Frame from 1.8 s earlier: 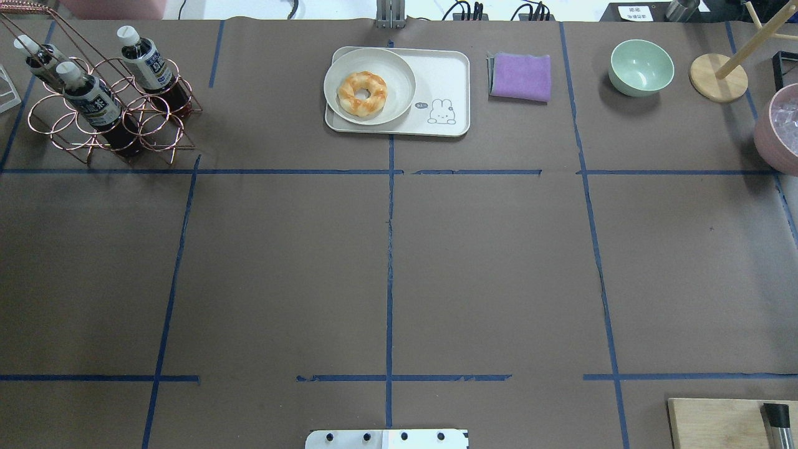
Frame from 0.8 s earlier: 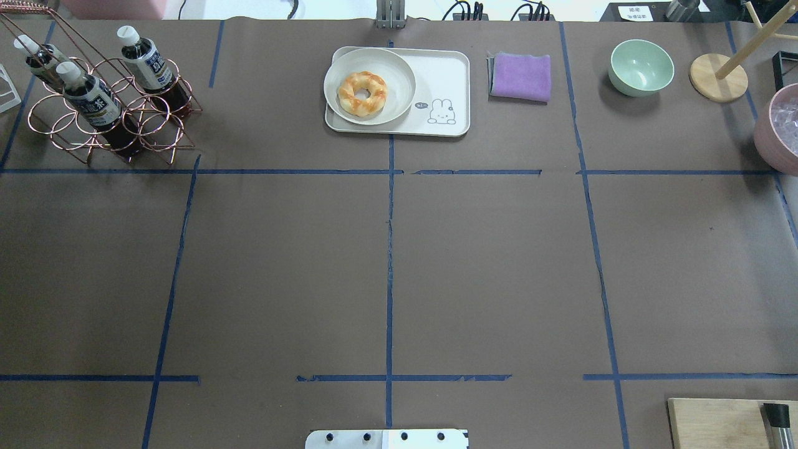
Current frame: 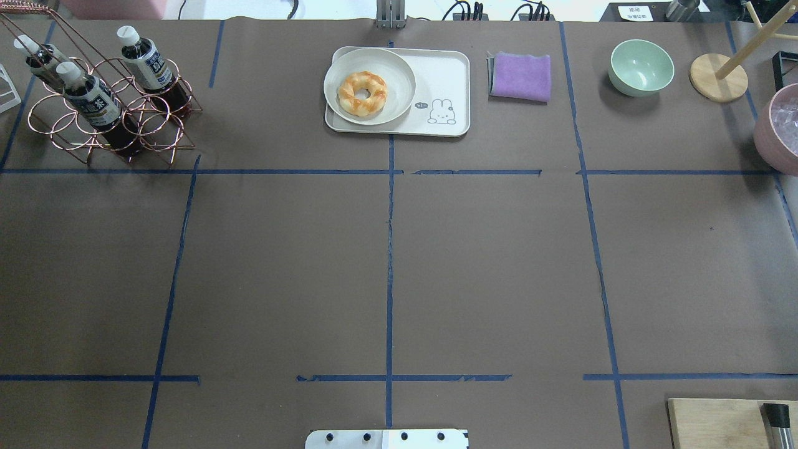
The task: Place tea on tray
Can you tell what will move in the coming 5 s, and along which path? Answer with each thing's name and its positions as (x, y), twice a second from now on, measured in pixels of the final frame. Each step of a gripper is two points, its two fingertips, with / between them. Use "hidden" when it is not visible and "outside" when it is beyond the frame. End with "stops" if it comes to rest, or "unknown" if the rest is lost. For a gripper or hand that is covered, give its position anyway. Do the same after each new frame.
robot's left gripper: outside outside outside outside outside/(29, 94) (19, 83)/(74, 81) (29, 73)/(80, 71) (41, 68)/(88, 66) (49, 66)/(92, 65) stops

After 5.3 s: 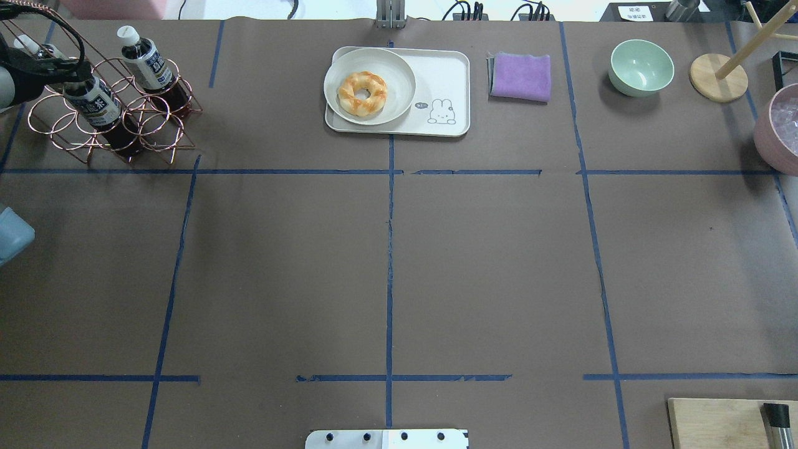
dark tea bottle with white cap: (101, 112) (97, 108) (90, 96) (68, 83) (37, 72) (66, 100) (240, 173) (331, 199) (371, 211) (388, 220) (388, 226)
robot's left gripper: (58, 65)/(88, 66) (62, 62)/(80, 62) (48, 43)/(67, 44) (7, 10)/(28, 12) outside (39, 46)/(65, 47) (210, 119)/(233, 119) (319, 151)/(340, 150) (361, 164)/(381, 163) (366, 172)/(386, 171) (366, 173)/(387, 172)

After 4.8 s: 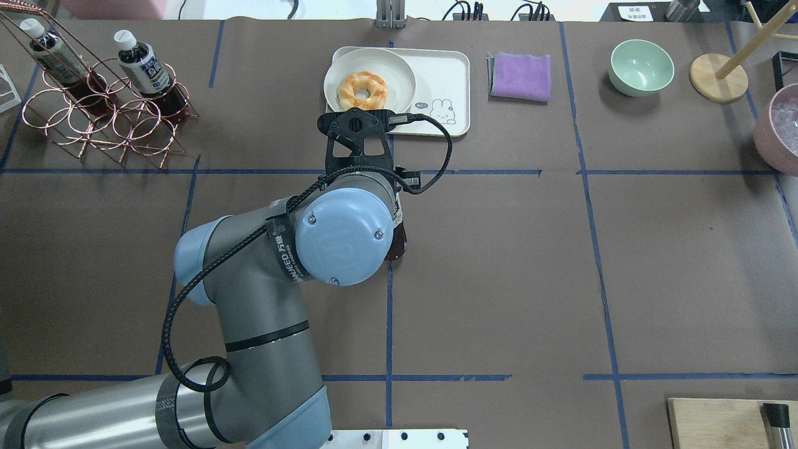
robot's left gripper: (366, 173)/(386, 172) (361, 174)/(392, 173) (350, 170)/(403, 170) (305, 160)/(364, 166) (190, 162)/(251, 172) (76, 182)/(141, 194) outside/(22, 176) outside outside stops
robot's right gripper: outside outside outside outside outside (618, 101)/(674, 107) (462, 163)/(519, 170) (384, 184)/(442, 191) (350, 195)/(407, 201) (352, 195)/(404, 199) (360, 196)/(409, 199)

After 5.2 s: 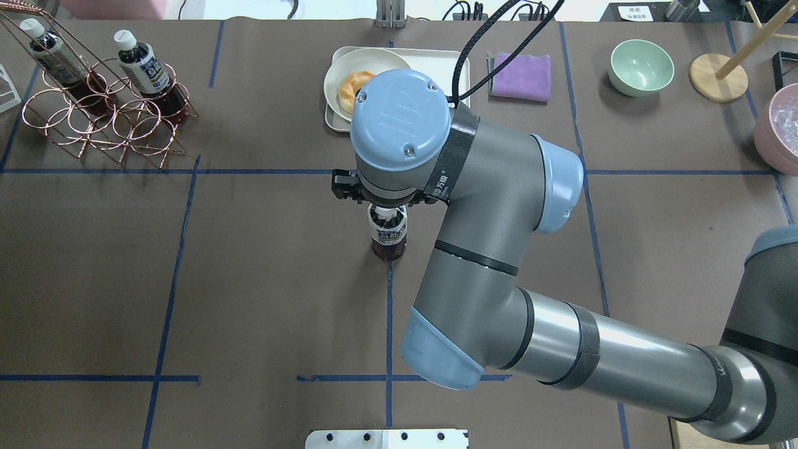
dark tea bottle with white cap: (388, 227) (389, 228) (391, 222) (397, 201) (444, 98) (453, 54) (453, 58) (450, 64) (450, 65) (446, 67) (442, 70)
robot's right gripper: (361, 198)/(408, 200) (366, 200)/(409, 202) (378, 204)/(402, 205) (392, 163)/(413, 164) (442, 58)/(462, 59) (450, 16)/(468, 17) (450, 24)/(468, 25) (446, 30)/(464, 30) (446, 31)/(464, 32) (441, 31)/(467, 32) (429, 26)/(477, 27)

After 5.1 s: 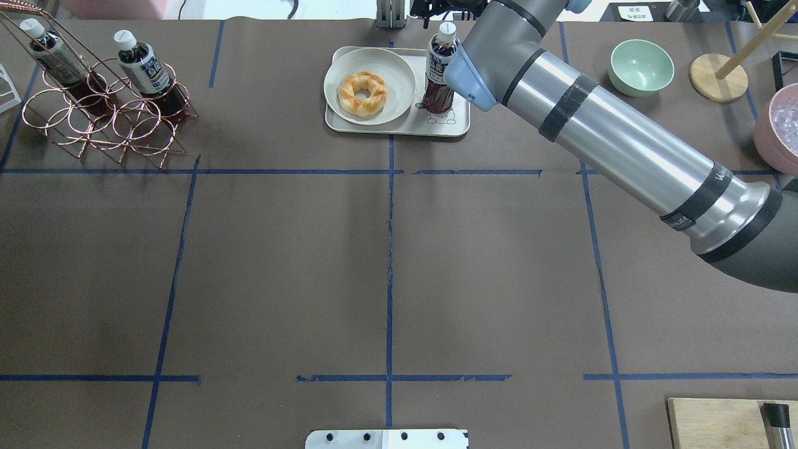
robot's right gripper: (428, 24)/(476, 26) (454, 22)/(506, 26) (581, 94)/(637, 88) (758, 145)/outside outside outside outside outside stops

